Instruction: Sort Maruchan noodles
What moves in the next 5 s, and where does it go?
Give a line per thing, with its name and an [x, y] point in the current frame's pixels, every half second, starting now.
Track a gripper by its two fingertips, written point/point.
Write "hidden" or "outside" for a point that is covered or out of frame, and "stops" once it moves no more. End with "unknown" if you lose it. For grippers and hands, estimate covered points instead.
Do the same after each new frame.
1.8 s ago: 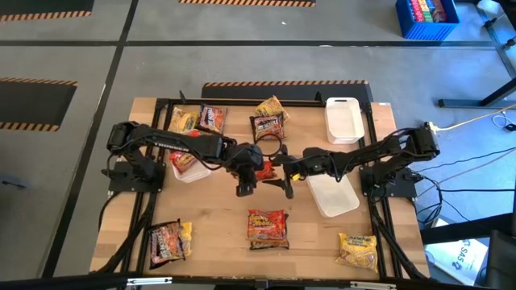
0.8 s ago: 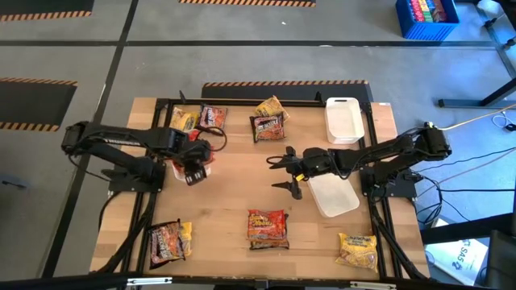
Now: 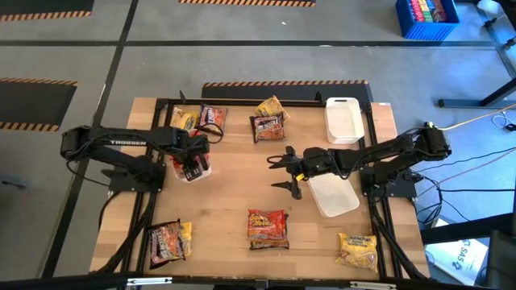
red noodle packet: [191, 151] [190, 151] [188, 147] [185, 141] [183, 139] stops
white plastic bin: [192, 157] [189, 157] [186, 155] [182, 148] [181, 145] stops
yellow noodle packet: [183, 122] [183, 122] [182, 120] [181, 116] [181, 113] stops
robot's left gripper: [190, 159]/[194, 167] [187, 161]/[191, 169] [183, 156]/[188, 167] [175, 144]/[180, 156] [175, 143]/[180, 155] [170, 136]/[177, 147] [171, 136]/[178, 147] [172, 136]/[180, 146] [173, 132]/[180, 143] [174, 137]/[181, 147] [176, 138]/[182, 149]

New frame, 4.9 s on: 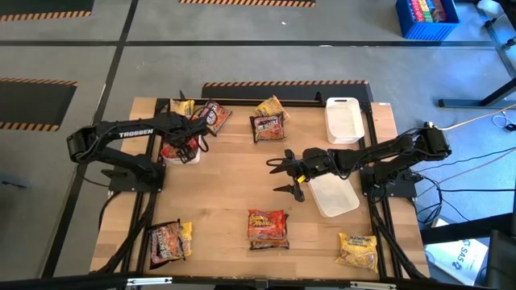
robot's left gripper: [176, 138]/[182, 149] [178, 132]/[184, 143] [181, 128]/[189, 138] [203, 126]/[211, 136] [236, 169]/[238, 181] [237, 198]/[239, 211] [244, 210]/[246, 223] [253, 212]/[254, 225] [254, 211]/[255, 224] [254, 210]/[255, 223] [258, 209]/[259, 222]
robot's right gripper: [273, 190]/[270, 175] [273, 190]/[270, 175] [273, 190]/[270, 175] [272, 190]/[270, 175] [286, 218]/[283, 204] [290, 230]/[290, 217] [281, 235]/[282, 225] [277, 234]/[278, 223] [275, 234]/[276, 223] [272, 232]/[273, 221] [270, 226]/[270, 217]

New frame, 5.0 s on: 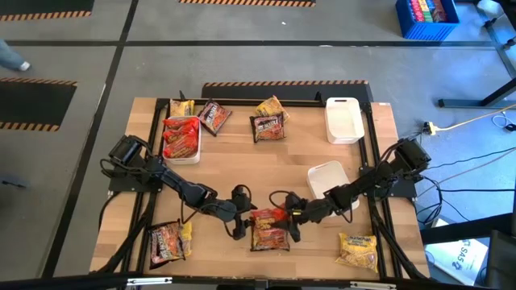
red noodle packet: [268, 219] [267, 217] [265, 216] [260, 216] [257, 212] [258, 212] [252, 205] [222, 165] [185, 139] [192, 137] [196, 137]
robot's left gripper: [258, 209]/[259, 222] [252, 205]/[253, 219] [254, 202]/[252, 217] [255, 205]/[254, 220] [257, 202]/[256, 216] [256, 207]/[255, 213] [247, 198]/[247, 204] [215, 161]/[217, 167] [179, 143]/[182, 149] [184, 143]/[185, 149] [197, 142]/[198, 148]
robot's right gripper: [270, 226]/[270, 217] [270, 221]/[270, 217] [267, 219]/[267, 215] [262, 217]/[262, 213] [257, 212]/[257, 208] [255, 214]/[255, 207] [267, 219]/[266, 202] [278, 214]/[276, 198] [274, 200]/[272, 185] stops

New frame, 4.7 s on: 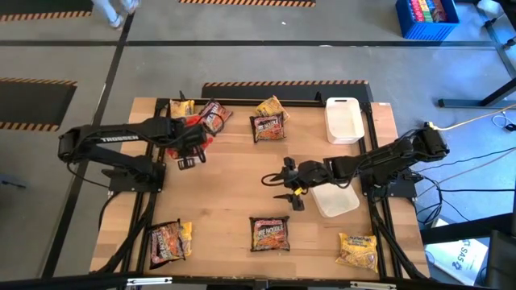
red noodle packet: [194, 137] [197, 136] [198, 136] [194, 135] [191, 135] [187, 134] [184, 133] stops
robot's left gripper: [189, 143]/[190, 148] [197, 142]/[199, 148] [193, 148]/[194, 153] [192, 148]/[193, 153] [184, 149]/[185, 155] [183, 148]/[184, 156] [179, 144]/[181, 154] [203, 138]/[208, 147] [234, 177]/[234, 188] [245, 205]/[245, 216] [246, 215]/[245, 226]
robot's right gripper: [273, 197]/[271, 183] [275, 200]/[272, 186] [275, 201]/[272, 187] [275, 202]/[272, 187] [275, 202]/[272, 187] [276, 202]/[272, 188] [276, 202]/[272, 188] [275, 202]/[272, 187] [281, 214]/[278, 200] [285, 228]/[284, 215] [287, 242]/[291, 233]

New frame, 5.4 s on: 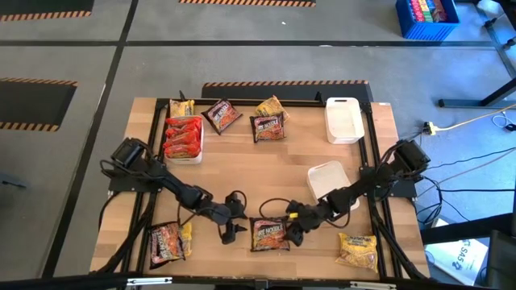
black fire noodle packet: [269, 234] [269, 233] [266, 231] [265, 228] [266, 229] [264, 226] [263, 218] [262, 211] [261, 207] stops
robot's left gripper: [248, 220]/[248, 230] [249, 220]/[249, 230] [253, 216]/[253, 226] [257, 217]/[257, 228] [258, 216]/[258, 227] [247, 210]/[247, 221] [253, 204]/[253, 217] [257, 200]/[257, 216] [259, 201]/[258, 217] [259, 202]/[259, 213] [259, 203]/[258, 213]
robot's right gripper: [281, 238]/[286, 229] [277, 228]/[283, 220] [269, 228]/[274, 221] [263, 228]/[264, 218] [264, 226]/[265, 219] [264, 224]/[264, 219] [271, 209]/[271, 203] [269, 209]/[268, 204] [263, 209]/[263, 203] [262, 209]/[262, 203] [278, 211]/[276, 192]

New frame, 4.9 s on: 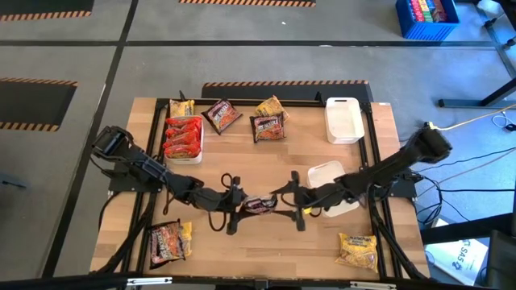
black fire noodle packet: [260, 205] [260, 205] [259, 205] [259, 205] [259, 205] [259, 205] [260, 202] [267, 190] [295, 147] [326, 113] [339, 110]
robot's left gripper: [259, 203]/[258, 213] [258, 203]/[258, 213] [258, 203]/[258, 213] [258, 203]/[257, 213] [258, 203]/[258, 213] [258, 203]/[257, 213] [258, 204]/[257, 215] [258, 196]/[257, 207] [249, 180]/[249, 191] [250, 169]/[250, 180] [251, 168]/[250, 179]
robot's right gripper: [271, 211]/[271, 195] [272, 214]/[269, 194] [258, 216]/[256, 196] [258, 213]/[257, 195] [256, 207]/[256, 188] [258, 217]/[257, 200] [259, 212]/[258, 205] [271, 203]/[270, 195] [299, 159]/[300, 151] [332, 114]/[334, 108] [347, 115]/[350, 110]

